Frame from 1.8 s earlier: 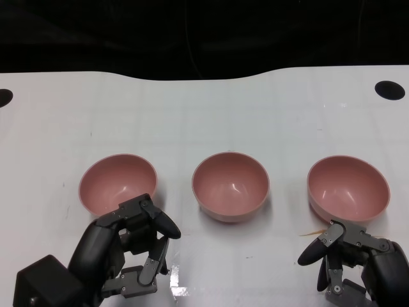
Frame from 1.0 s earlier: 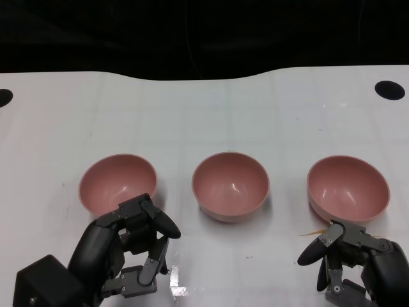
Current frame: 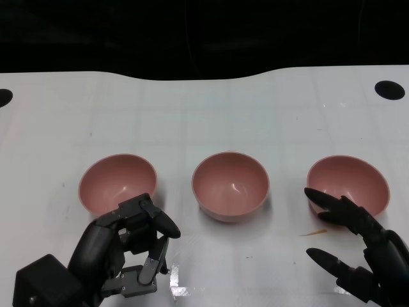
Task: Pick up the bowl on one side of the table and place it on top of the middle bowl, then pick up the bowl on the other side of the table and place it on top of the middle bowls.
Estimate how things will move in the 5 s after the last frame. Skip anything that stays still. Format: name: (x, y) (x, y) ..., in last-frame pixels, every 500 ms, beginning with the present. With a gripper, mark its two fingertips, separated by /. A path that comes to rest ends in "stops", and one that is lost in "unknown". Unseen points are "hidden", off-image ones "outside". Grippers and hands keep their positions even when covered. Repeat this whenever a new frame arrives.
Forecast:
pink bowl: (348, 191) (350, 190) (352, 190) (354, 190) (320, 160) (276, 139) (250, 159) (233, 181) (229, 173) (227, 169) (227, 169)
right gripper: (307, 251)/(305, 190) (315, 247)/(310, 192) (323, 243)/(316, 193) (330, 240)/(321, 195) (299, 206)/(296, 171) (261, 183)/(261, 155) (244, 202)/(238, 174) (234, 221)/(221, 194) (235, 216)/(217, 179) (254, 226)/(234, 180) (285, 241)/(261, 212)

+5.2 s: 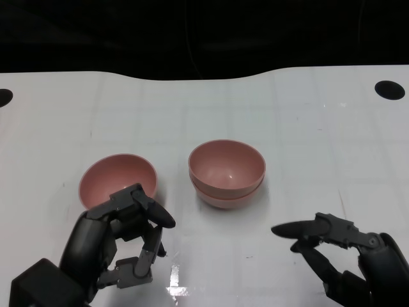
pink bowl: (118, 188) (118, 188) (118, 188) (111, 190) (122, 167) (168, 129) (212, 129) (233, 147) (233, 157) (233, 161) (233, 161)
left gripper: (158, 228)/(174, 226) (158, 223)/(161, 161) (128, 227)/(143, 166) (121, 225)/(136, 190) (134, 206)/(138, 183) (173, 176)/(174, 150) (205, 172)/(212, 148) (216, 182)/(230, 160) (214, 183)/(237, 162) (212, 185)/(237, 155) (207, 188)/(233, 142)
right gripper: (298, 246)/(272, 230) (322, 256)/(291, 256) (326, 254)/(295, 258) (327, 254)/(296, 263) (326, 254)/(296, 266) (327, 256)/(296, 267) (328, 257)/(296, 269) stops

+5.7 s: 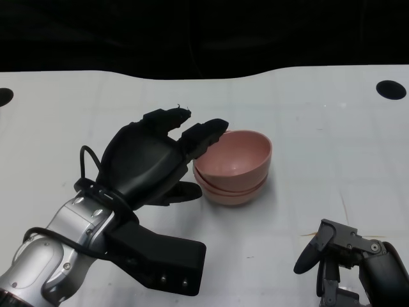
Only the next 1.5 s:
left gripper: (201, 191)/(228, 124) (191, 219)/(194, 152) (176, 227)/(181, 210) (163, 240)/(175, 235)

